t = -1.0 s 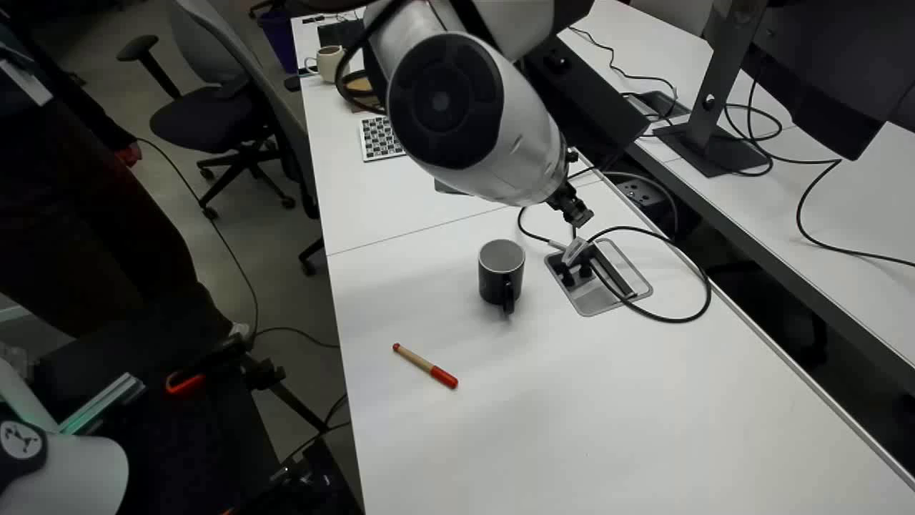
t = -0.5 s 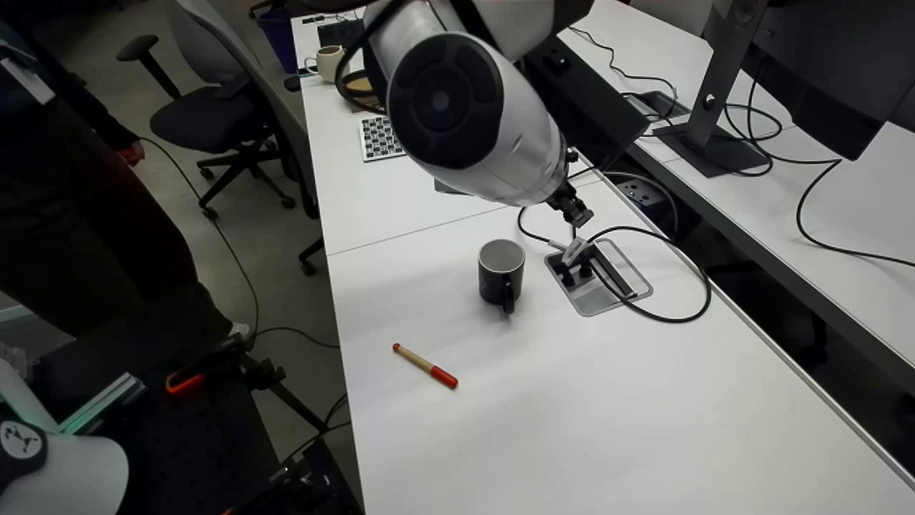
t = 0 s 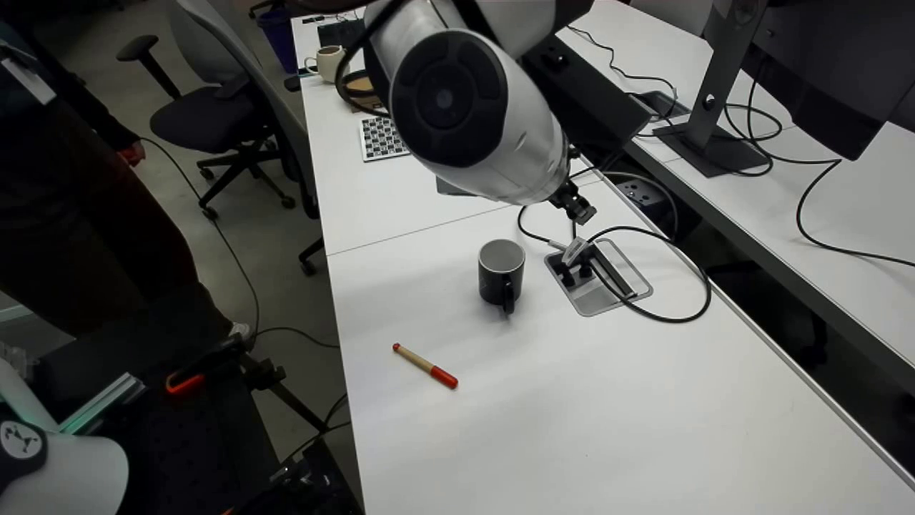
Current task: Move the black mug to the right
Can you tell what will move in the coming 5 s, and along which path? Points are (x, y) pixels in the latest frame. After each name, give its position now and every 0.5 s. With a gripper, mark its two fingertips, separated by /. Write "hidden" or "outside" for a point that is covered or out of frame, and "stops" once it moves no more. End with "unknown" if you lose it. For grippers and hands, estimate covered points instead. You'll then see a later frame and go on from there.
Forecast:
gripper: (531, 166)/(575, 207) (505, 150)/(561, 174) (480, 171)/(539, 176) (480, 201)/(536, 187) (484, 241)/(535, 219) (480, 244)/(530, 222) (480, 269)/(523, 239) (469, 270)/(506, 237) (453, 287)/(489, 256) (456, 289)/(489, 259) (474, 276)/(488, 263)

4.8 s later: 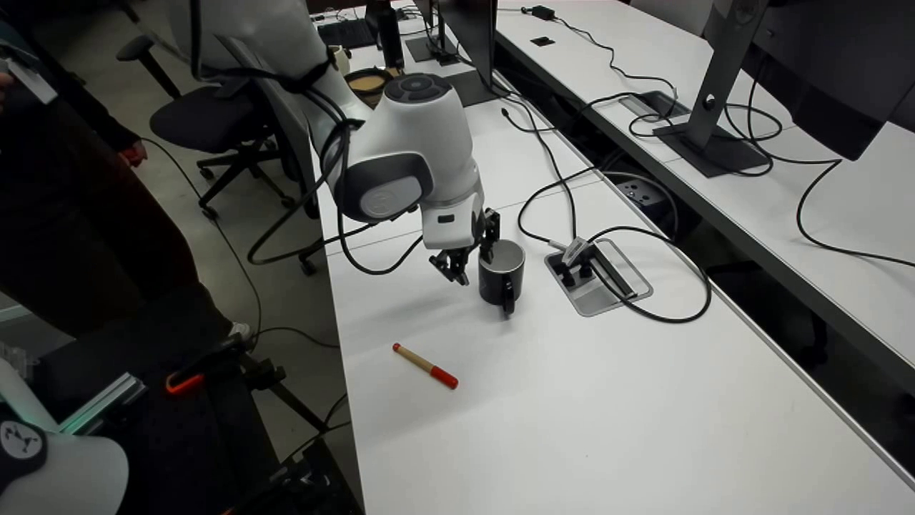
black mug: (502, 273) (502, 268) (507, 267) (539, 268) (564, 300) (566, 352) (548, 378) stops
gripper: (465, 281)/(488, 260) (482, 272)/(485, 268) (484, 273)/(487, 270) (515, 274)/(519, 271) (555, 297)/(560, 294) (536, 351)/(541, 349) (519, 369)/(525, 369) (520, 369)/(526, 370) (509, 362)/(533, 367) (515, 338)/(574, 347) (520, 289)/(584, 282)

